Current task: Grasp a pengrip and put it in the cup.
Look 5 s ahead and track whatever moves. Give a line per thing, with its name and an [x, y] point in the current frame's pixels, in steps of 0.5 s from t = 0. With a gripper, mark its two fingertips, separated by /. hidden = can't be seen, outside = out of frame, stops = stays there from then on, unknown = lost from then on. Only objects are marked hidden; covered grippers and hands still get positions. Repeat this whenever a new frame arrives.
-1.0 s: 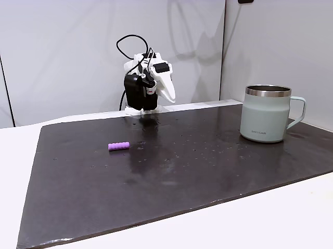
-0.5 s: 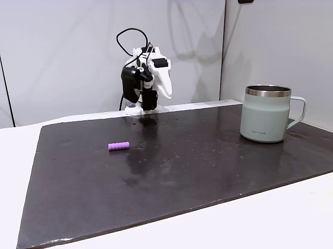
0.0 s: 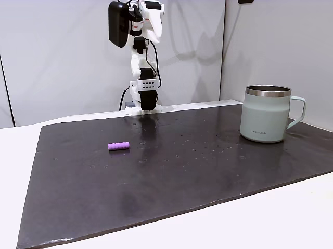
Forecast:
purple pen grip: [119, 146] [119, 146] [119, 146] [119, 146] [118, 145] [118, 144] [124, 110] [131, 68] [170, 48] [231, 54] [267, 69]
white robot gripper: [159, 39]/[157, 43] [146, 69]/[145, 70] [133, 99]/[133, 97] [120, 129]/[120, 124] [117, 137]/[117, 133] [113, 146]/[114, 142] [118, 112]/[119, 109] [126, 69]/[126, 66] [166, 48]/[163, 48] [228, 54]/[224, 56] [266, 71]/[261, 72]

